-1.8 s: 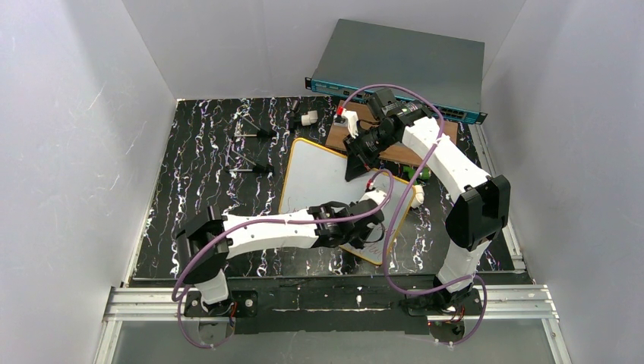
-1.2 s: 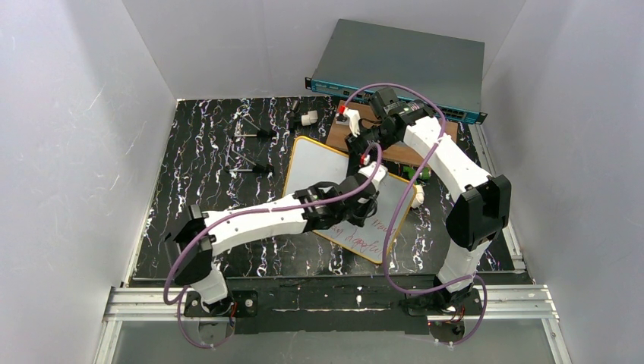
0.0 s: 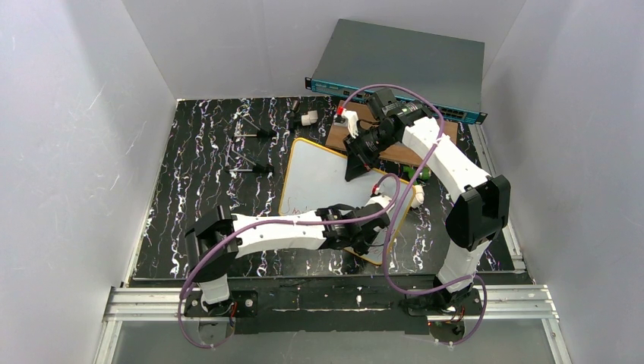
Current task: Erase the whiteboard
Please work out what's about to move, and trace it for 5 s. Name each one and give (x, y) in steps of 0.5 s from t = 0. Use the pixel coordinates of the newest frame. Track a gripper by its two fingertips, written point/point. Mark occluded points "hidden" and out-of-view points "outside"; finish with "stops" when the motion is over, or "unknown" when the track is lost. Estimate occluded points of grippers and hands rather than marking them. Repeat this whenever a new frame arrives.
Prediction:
robot's left gripper: (365, 238)/(368, 240) (371, 217)/(374, 220) (372, 213)/(376, 216) (370, 242)/(373, 245) (371, 238)/(374, 241) (371, 219)/(374, 222) (368, 215)/(372, 218) (364, 243)/(367, 246) (363, 239)/(366, 242) (365, 218)/(369, 221) (357, 229)/(360, 232)

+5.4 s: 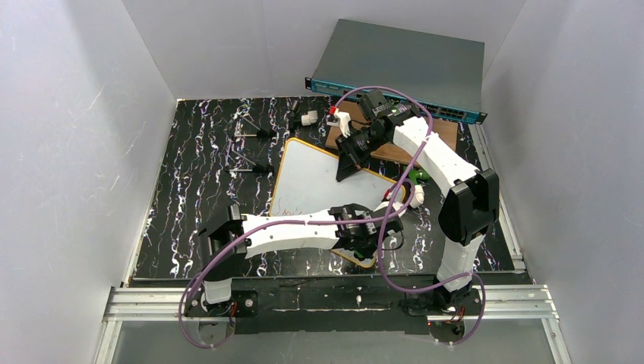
green and black eraser: hidden hidden hidden hidden hidden hidden hidden (360, 259) (360, 253) (369, 240) (373, 237)
robot's left gripper: (367, 243)/(370, 246) (375, 223)/(379, 226) (362, 233)/(365, 237) (368, 248)/(371, 251) (367, 245)/(370, 249) (376, 225)/(379, 228) (377, 228)/(380, 231) (366, 253)/(370, 256) (367, 240)/(370, 243) (380, 227)/(383, 230) (380, 228)/(383, 231)

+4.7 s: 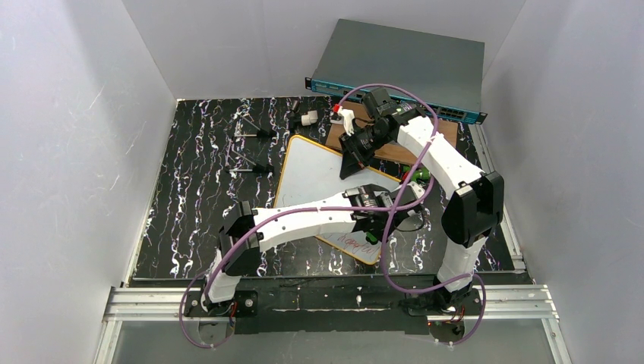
yellow-framed whiteboard: (339, 198) (339, 198) (339, 198) (338, 199) (340, 205) (344, 204) (347, 199) (350, 196) (349, 197) (351, 194) (353, 191)
green and black eraser: (372, 236) (373, 237) (360, 250) (340, 230) hidden hidden hidden hidden hidden hidden hidden
robot's left gripper: (380, 227)/(383, 230) (380, 228)/(383, 231) (373, 237)/(376, 240) (360, 248)/(363, 251) (336, 226)/(340, 229) (282, 205)/(285, 206) (291, 198)/(294, 200) (318, 213)/(321, 216) (295, 206)/(298, 207) (287, 197)/(290, 198) (321, 209)/(324, 211)

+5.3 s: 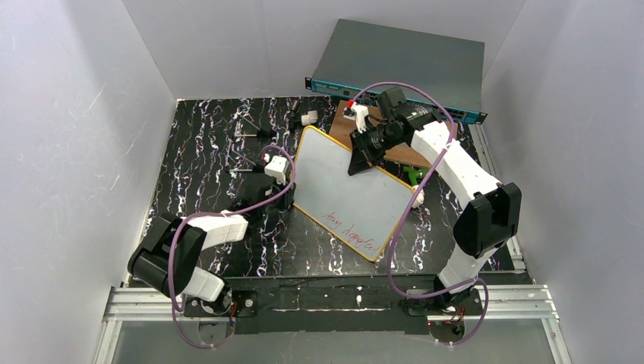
yellow-framed whiteboard: (351, 193) (352, 192) (351, 191) (340, 202) (338, 205) (342, 202) (345, 199) (343, 200) (345, 203) (347, 205) (352, 199)
green and black eraser: hidden hidden (310, 172) (306, 184) (300, 193) (298, 197) (295, 201) (284, 190) (299, 204) (314, 222) hidden
robot's left gripper: (290, 189)/(294, 190) (295, 185)/(298, 187) (317, 162)/(320, 164) (313, 174)/(316, 176) (285, 194)/(288, 195) (275, 203)/(279, 203) (297, 203)/(300, 203) (282, 182)/(285, 183) (310, 212)/(313, 214) (316, 227)/(319, 230) (346, 237)/(348, 240)
robot's right gripper: (348, 173)/(349, 173) (348, 173)/(349, 172) (349, 171)/(350, 171) (340, 185)/(341, 184) (341, 181)/(341, 181) (342, 180)/(342, 180) (345, 178)/(346, 177) (343, 179)/(343, 179) (345, 183)/(345, 183) (346, 185)/(347, 184) (356, 176)/(357, 176)

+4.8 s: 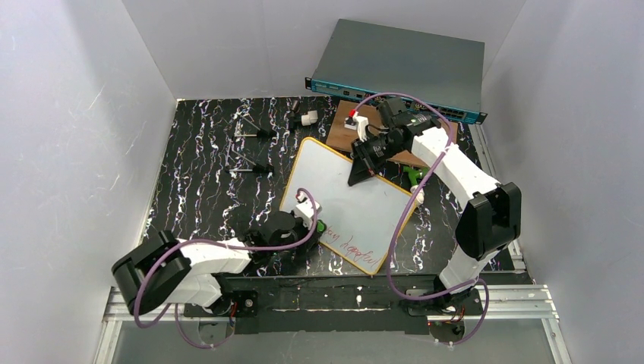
yellow-framed whiteboard: (347, 204) (354, 194) (354, 190) (356, 190) (362, 185) (354, 189) (354, 189) (353, 188) (354, 192) (355, 197) (350, 200)
green and black eraser: (319, 229) hidden hidden (329, 208) (365, 219) (317, 201) (324, 205) (331, 208) (354, 225) (381, 247) (374, 249)
robot's left gripper: (320, 230)/(323, 233) (357, 240)/(359, 243) (312, 206)/(315, 207) (339, 208)/(342, 210) (366, 221)/(368, 224) (318, 202)/(321, 204) (349, 227)/(351, 230) (341, 217)/(343, 220) (333, 207)/(335, 209) (387, 249)/(388, 253) (379, 256)/(380, 260)
robot's right gripper: (348, 183)/(349, 183) (358, 175)/(358, 175) (355, 170)/(355, 169) (359, 169)/(359, 169) (364, 166)/(365, 166) (357, 169)/(358, 169) (359, 168)/(360, 168) (359, 168)/(359, 168) (358, 168)/(359, 168) (363, 166)/(364, 165) (349, 181)/(349, 181)

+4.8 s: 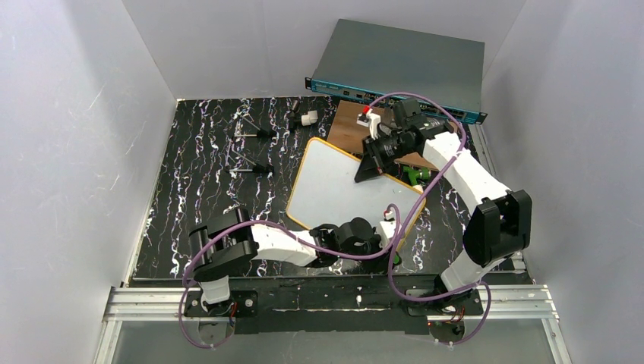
yellow-framed whiteboard: (355, 199) (344, 200) (338, 199) (337, 194) (337, 190) (340, 188) stops
green and black eraser: (394, 257) (353, 241) (338, 237) (343, 243) (328, 229) (331, 230) (353, 247) (320, 215) (337, 233) (321, 225) (315, 220)
robot's left gripper: (393, 262)/(394, 266) (363, 239)/(365, 242) (317, 228)/(320, 231) (343, 244)/(345, 247) (329, 233)/(331, 236) (334, 236)/(336, 239) (341, 241)/(343, 244) (319, 216)/(322, 218) (338, 239)/(341, 241) (308, 212)/(311, 211) (321, 227)/(323, 225)
robot's right gripper: (354, 179)/(355, 178) (346, 181)/(346, 181) (343, 169)/(343, 169) (344, 169)/(345, 169) (344, 166)/(345, 166) (347, 164)/(348, 164) (351, 162)/(352, 162) (350, 161)/(350, 161) (351, 162)/(351, 162) (345, 167)/(345, 167) (347, 162)/(348, 162)

